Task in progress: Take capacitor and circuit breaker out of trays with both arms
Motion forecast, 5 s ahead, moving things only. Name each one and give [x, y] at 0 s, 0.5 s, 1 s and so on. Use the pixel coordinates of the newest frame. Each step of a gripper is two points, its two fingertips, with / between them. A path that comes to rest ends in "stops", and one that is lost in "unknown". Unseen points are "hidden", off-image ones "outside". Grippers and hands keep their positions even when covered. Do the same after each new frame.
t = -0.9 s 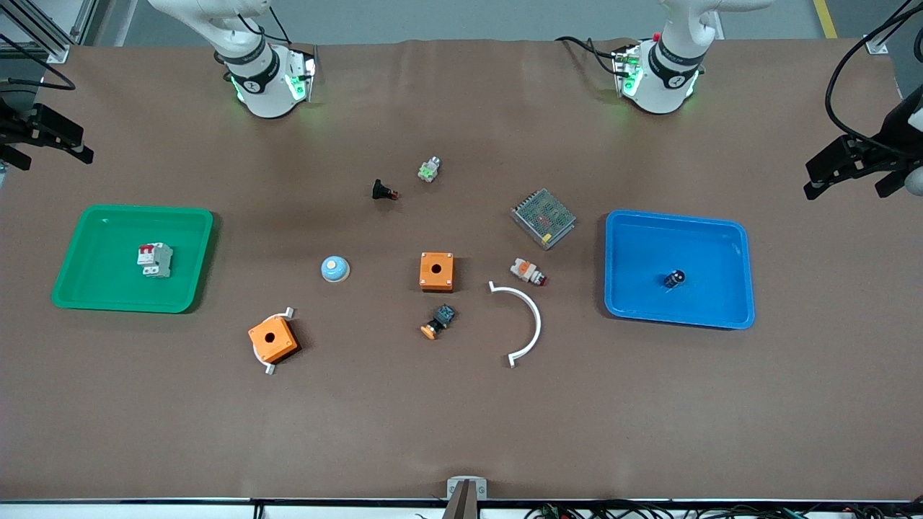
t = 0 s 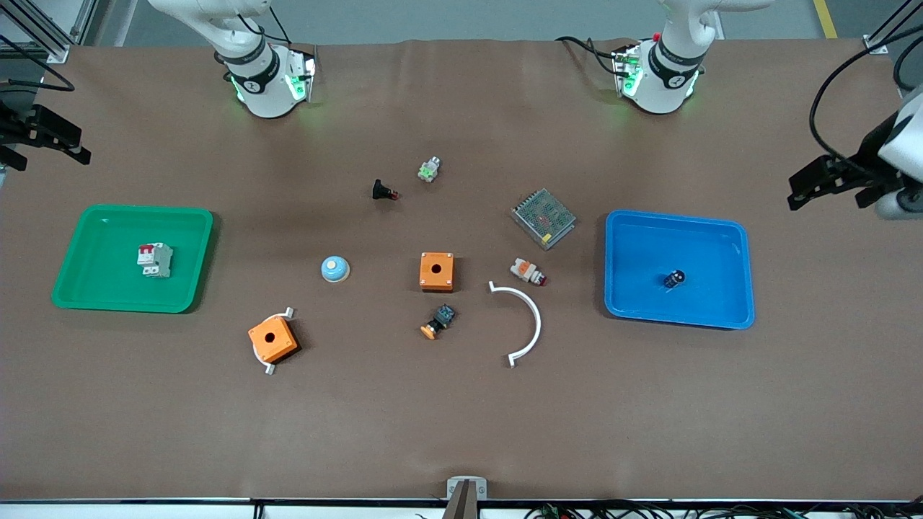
white and red circuit breaker: [154, 259] [154, 259] [154, 259] [154, 259] [154, 259] [154, 260] [169, 263] [183, 266] [200, 270] [286, 268] [345, 278]
small black capacitor: [674, 278] [674, 278] [674, 278] [674, 278] [674, 278] [673, 278] [622, 292] [570, 306] [519, 319] [490, 320] [486, 320]
robot's left gripper: [792, 206]/[854, 204] [732, 246]/[783, 244] [684, 262]/[728, 262] [663, 273]/[703, 274] [659, 277]/[696, 279] [665, 278]/[688, 280] [672, 289]/[687, 290] [602, 312]/[616, 309] [522, 321]/[536, 316] [486, 320]/[497, 313] [483, 319]/[495, 312]
robot's right gripper: [30, 166]/[88, 160] [53, 204]/[108, 199] [106, 240]/[154, 235] [108, 253]/[150, 247] [124, 261]/[162, 255] [138, 265]/[171, 258] [145, 263]/[161, 259] [139, 270]/[156, 264] [187, 270]/[206, 266] [278, 266]/[297, 266] [341, 273]/[358, 274]

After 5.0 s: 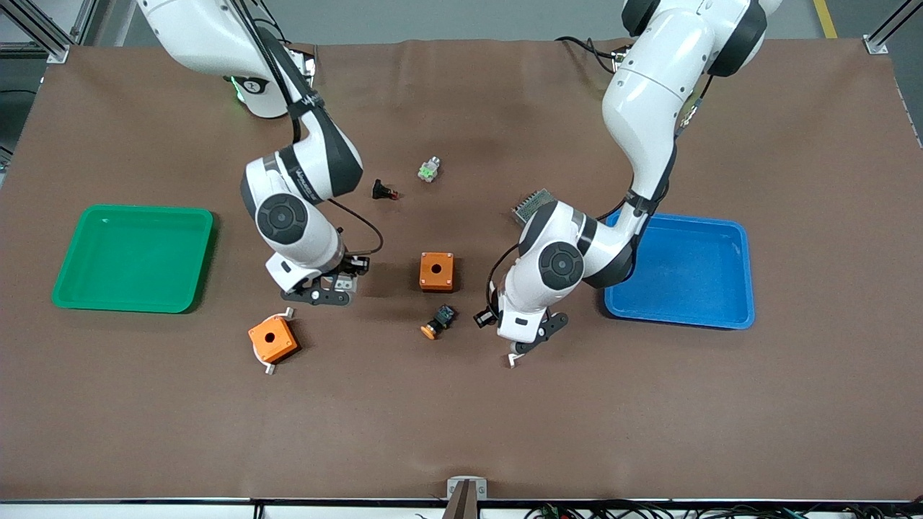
white and red circuit breaker: [345, 278] [368, 287] stops
robot's left gripper: [483, 319]/[495, 312] [483, 320]/[498, 312] [482, 325]/[502, 313] [547, 340]/[583, 318] [642, 334]/[686, 321] [758, 295]/[810, 293] [782, 238]/[841, 239] [792, 228]/[855, 229] [813, 220]/[880, 220] [818, 192]/[887, 192] [805, 182]/[871, 182]
robot's right gripper: [341, 273]/[358, 274] [362, 284]/[378, 286] [359, 285]/[385, 288] [325, 271]/[367, 277] [237, 228]/[287, 235] [124, 197]/[178, 197] [66, 185]/[121, 182] [54, 186]/[112, 183] [67, 188]/[125, 183] [48, 181]/[106, 179] [42, 177]/[100, 177]

